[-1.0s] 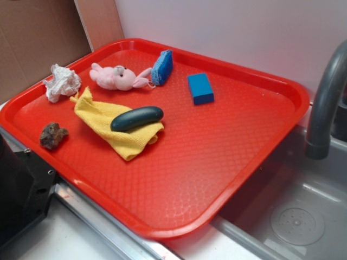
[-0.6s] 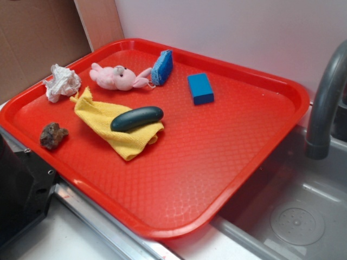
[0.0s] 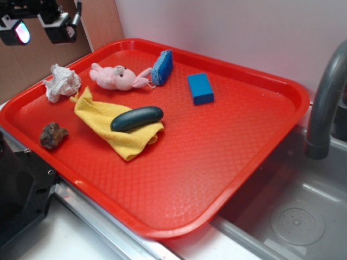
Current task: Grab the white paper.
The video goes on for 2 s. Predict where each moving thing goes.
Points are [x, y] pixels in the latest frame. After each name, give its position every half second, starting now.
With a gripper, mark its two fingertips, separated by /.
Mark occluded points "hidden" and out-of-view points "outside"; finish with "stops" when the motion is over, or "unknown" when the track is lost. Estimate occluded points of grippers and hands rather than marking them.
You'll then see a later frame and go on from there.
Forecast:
crumpled white paper: [62, 83] [61, 83] [57, 81] [54, 80] [50, 79]
pink plush bunny: [118, 78] [119, 78] [121, 78] [123, 79] [126, 79]
black robot gripper: [23, 43]/[55, 41] [20, 63]/[52, 56] [28, 70]/[54, 65] [37, 77]/[56, 74] [46, 84]/[58, 83]

